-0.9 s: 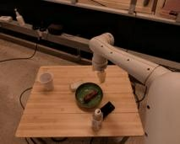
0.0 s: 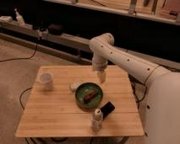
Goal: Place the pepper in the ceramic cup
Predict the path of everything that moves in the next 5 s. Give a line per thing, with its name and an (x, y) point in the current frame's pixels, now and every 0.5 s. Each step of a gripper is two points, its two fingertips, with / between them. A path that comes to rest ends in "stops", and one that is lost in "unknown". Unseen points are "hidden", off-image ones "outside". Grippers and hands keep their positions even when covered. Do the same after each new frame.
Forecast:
dried red pepper: (90, 96) (90, 96) (90, 96) (90, 96) (90, 96) (90, 96) (90, 96) (90, 96) (88, 94) (80, 82) (70, 75)
robot's right gripper: (102, 83)/(95, 72) (102, 83)/(95, 72) (102, 83)/(95, 72) (101, 88)/(93, 76) (107, 97)/(96, 86) (102, 99)/(91, 89) (97, 99)/(88, 89) (95, 97)/(89, 91) (94, 95)/(90, 91) (84, 82)/(81, 78) (75, 74)/(71, 70)

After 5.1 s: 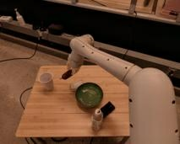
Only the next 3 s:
dried red pepper: (68, 74) (69, 74) (61, 70) (49, 66) (43, 68) (43, 73) (42, 77)
robot's right gripper: (74, 74)/(70, 70) (74, 74)/(71, 70) (65, 70)/(62, 66) (53, 66)/(49, 63) (49, 67)/(44, 64) (52, 72)/(39, 65) (52, 74)/(35, 65)

